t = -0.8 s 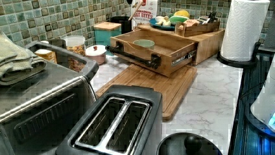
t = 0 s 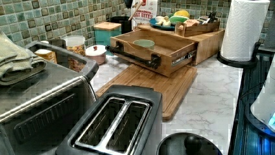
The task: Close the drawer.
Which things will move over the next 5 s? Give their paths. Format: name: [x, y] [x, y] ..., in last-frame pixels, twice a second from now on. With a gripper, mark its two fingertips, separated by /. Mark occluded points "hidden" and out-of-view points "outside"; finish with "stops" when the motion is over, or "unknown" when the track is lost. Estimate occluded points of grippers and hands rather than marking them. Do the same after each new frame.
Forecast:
wooden drawer with black handle: [153, 50] [153, 50] [153, 50] [153, 50] [153, 50] [153, 50] [153, 50] [153, 50] [155, 49] [160, 46] [168, 43]
black robot gripper: [127, 7]/[129, 8] [117, 19]/[119, 20] [112, 32]/[115, 32] [109, 44]/[111, 45] [113, 58]/[115, 59] [109, 62]/[111, 63] [110, 61]/[112, 62] [116, 62]/[118, 63] [125, 65]/[128, 65] [131, 59]/[134, 60] [140, 54]/[143, 54]

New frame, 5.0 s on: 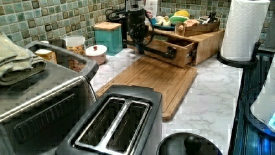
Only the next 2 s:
wooden drawer with black handle: [168, 43] [176, 40] [178, 39] stops
black robot gripper: [140, 54]/[143, 54] [151, 50]/[153, 50] [153, 49]/[156, 49] stops

